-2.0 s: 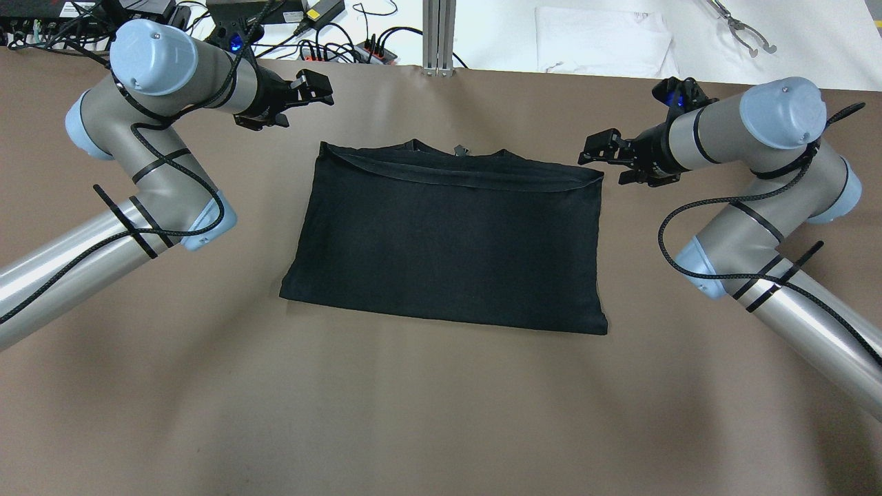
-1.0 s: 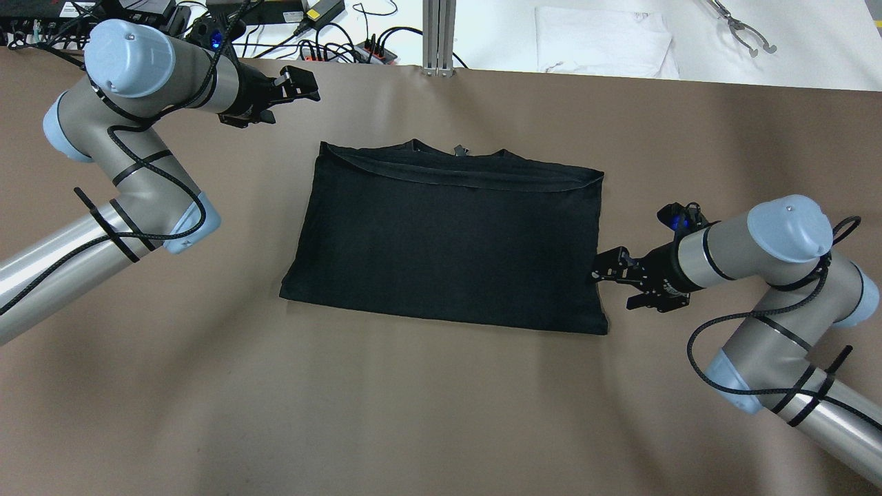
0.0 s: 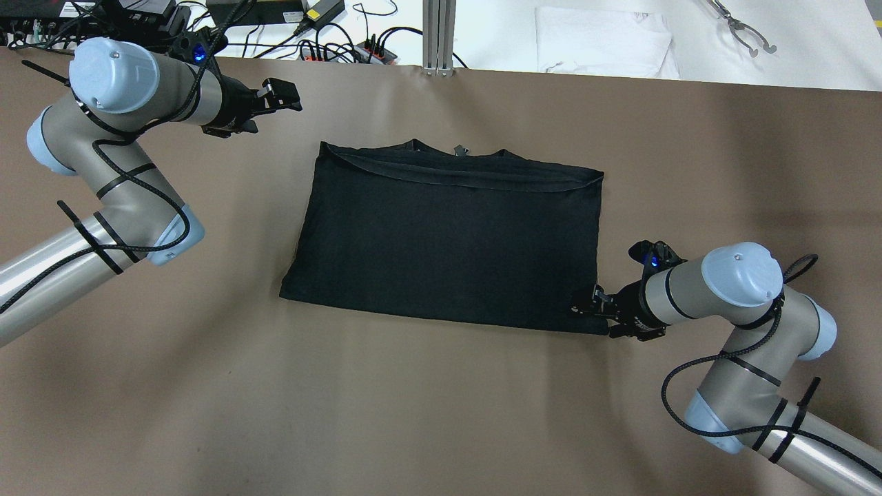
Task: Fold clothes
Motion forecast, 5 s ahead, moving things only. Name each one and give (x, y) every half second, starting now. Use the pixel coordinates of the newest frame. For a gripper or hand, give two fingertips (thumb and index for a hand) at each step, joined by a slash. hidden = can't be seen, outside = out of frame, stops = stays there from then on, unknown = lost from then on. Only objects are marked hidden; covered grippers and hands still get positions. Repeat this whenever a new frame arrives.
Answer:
black folded T-shirt: (451, 237) (451, 237) (451, 238) (451, 246) (448, 281) (444, 313) stops
metal reacher tool: (732, 21) (732, 21) (732, 21) (732, 21) (733, 22) (751, 17) (810, 9) (843, 12) hidden (857, 3) (844, 6)
robot's left gripper: (259, 126)/(299, 106) (260, 127)/(301, 106) (259, 124)/(300, 103) (253, 120)/(293, 99) (246, 119)/(286, 98) (245, 119)/(286, 98) (260, 137)/(301, 117) (263, 215)/(304, 198) (241, 267)/(281, 253) (258, 279)/(297, 267) (267, 277)/(306, 266)
robot's right gripper: (570, 313)/(609, 333) (574, 314)/(608, 332) (578, 319)/(590, 325) (572, 333)/(573, 334) (531, 403)/(533, 404) (482, 472)/(488, 474) (463, 421)/(501, 433) (493, 349)/(537, 366) (501, 330)/(544, 348) (505, 329)/(549, 347) (509, 330)/(552, 348)

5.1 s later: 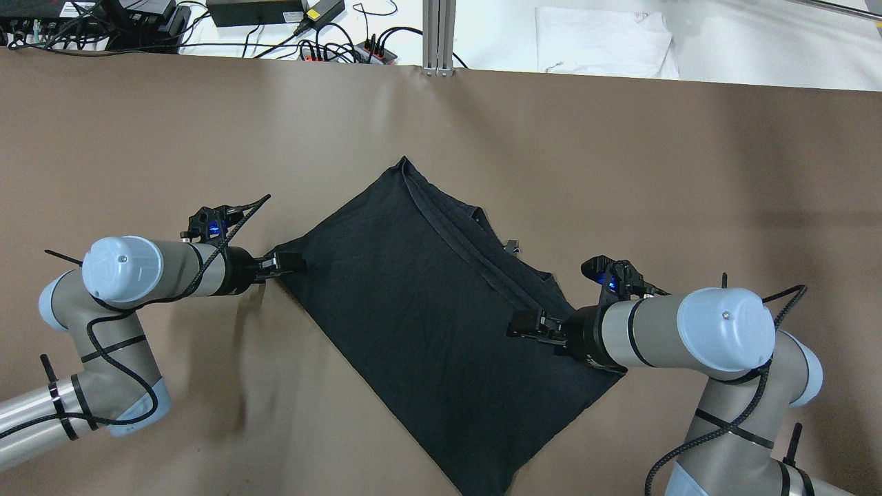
black folded T-shirt: (441, 320) (441, 319) (431, 310) (414, 289) (411, 258) stops
metal reacher tool: (841, 7) (839, 9) (827, 13) (823, 18) stops
robot's left gripper: (268, 277)/(306, 266) (283, 272)/(309, 264) (286, 243)/(287, 243) (305, 173)/(306, 173) (346, 119)/(346, 119) (345, 104)/(359, 100) (322, 92)/(365, 84) (295, 101)/(338, 96) (269, 104)/(311, 102) (261, 101)/(304, 100) (260, 104)/(303, 103)
robot's right gripper: (510, 330)/(553, 348) (511, 328)/(554, 346) (511, 327)/(554, 345) (511, 325)/(554, 343) (517, 318)/(560, 336) (524, 306)/(568, 325) (504, 258)/(552, 272) (470, 196)/(519, 204) (480, 149)/(525, 155) (469, 129)/(511, 135) (462, 133)/(499, 138)

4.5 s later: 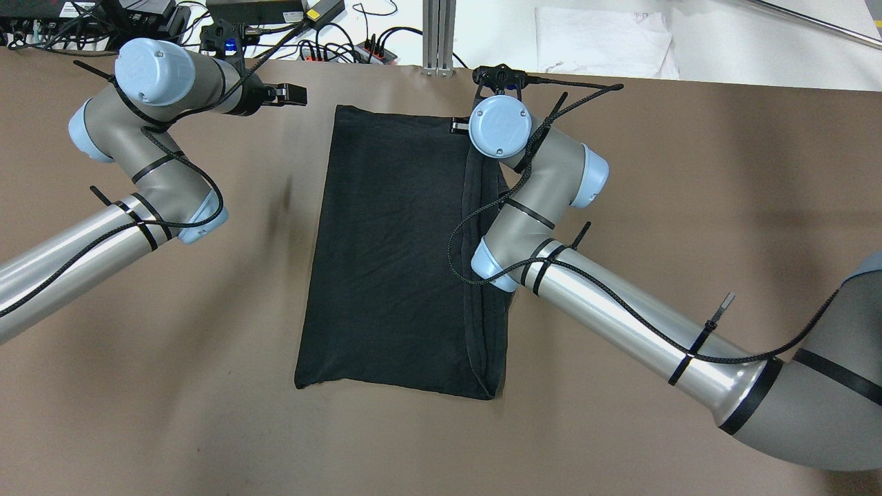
robot's right gripper: (469, 129)/(510, 134) (462, 133)/(498, 138) (465, 141)/(495, 143) (469, 140)/(487, 140) (478, 137)/(478, 137) (471, 137)/(484, 137) (472, 142)/(488, 142) (481, 139)/(481, 139) (492, 132)/(492, 132) (502, 134)/(511, 133) (475, 136)/(517, 136)

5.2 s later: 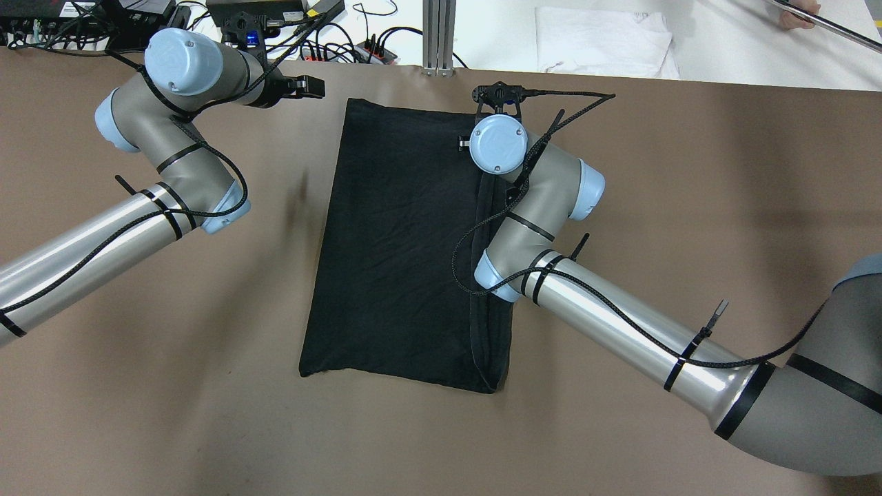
metal reacher tool: (828, 22) (830, 21) (831, 18) (835, 15) (835, 15) (834, 17) (838, 15) (841, 14) (846, 13) stops
robot's left gripper: (277, 95)/(320, 93) (281, 93)/(324, 91) (282, 93)/(325, 91) (283, 93)/(326, 91) (283, 93)/(326, 91) (283, 93)/(326, 91) (283, 93)/(326, 91) (286, 92)/(329, 90) (292, 92)/(335, 90) stops
robot's right gripper: (477, 144)/(519, 145) (486, 156)/(527, 157) (510, 172)/(551, 172) (519, 175)/(561, 175) (501, 170)/(544, 172) (488, 168)/(531, 170) (484, 176)/(525, 178) (481, 177)/(523, 179) (502, 193)/(544, 194) (518, 206)/(560, 205) (513, 205)/(555, 206)

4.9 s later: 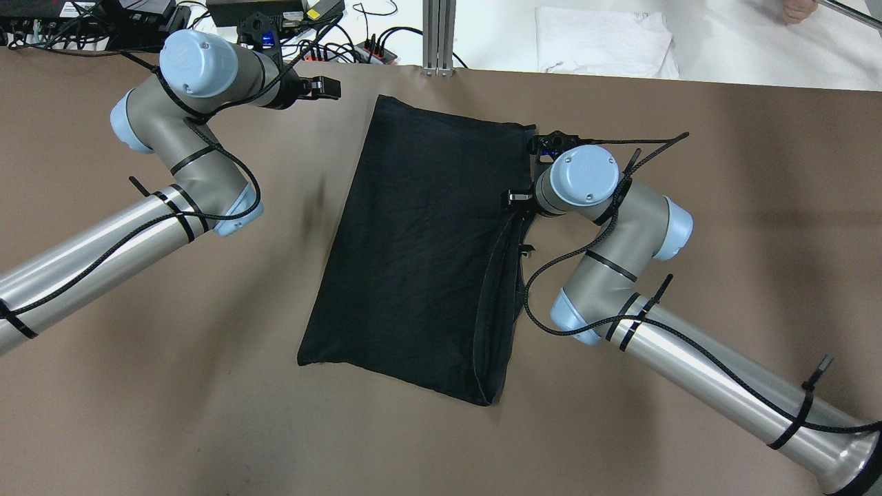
robot's right gripper: (516, 205)/(558, 205) (500, 208)/(543, 213) (493, 232)/(536, 239) (503, 239)/(547, 246) (519, 247)/(563, 254) (512, 246)/(558, 253) (480, 238)/(523, 257) (460, 258)/(500, 279) (455, 279)/(494, 300) (478, 292)/(517, 313) (468, 291)/(508, 313)

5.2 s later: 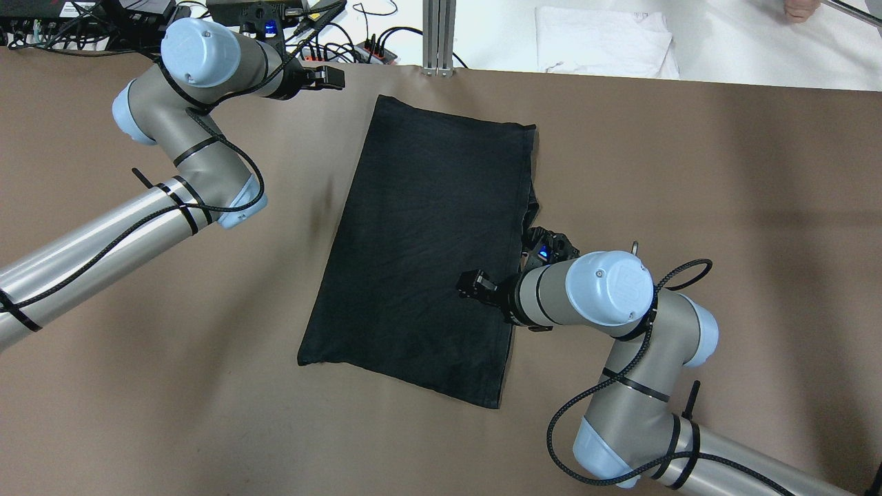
human hand: (821, 1)/(812, 14) (818, 2)/(808, 14) (812, 3)/(801, 16) (809, 3)/(799, 17) (817, 3)/(806, 15) (819, 2)/(808, 13) (807, 1)/(796, 11) (797, 1)/(785, 9) stops
robot's left gripper: (297, 87)/(340, 85) (296, 86)/(339, 84) (295, 86)/(339, 83) (293, 84)/(337, 81) (293, 84)/(337, 82) (292, 86)/(336, 83) (292, 86)/(335, 83) (297, 136)/(336, 120) (284, 243)/(322, 219) (280, 331)/(317, 307) (284, 377)/(321, 357)
robot's right gripper: (464, 293)/(505, 316) (451, 315)/(490, 343) (453, 337)/(490, 367) (449, 358)/(486, 386) (433, 352)/(468, 378) (420, 345)/(429, 352) (414, 342)/(419, 346) (424, 353)/(430, 358) stops

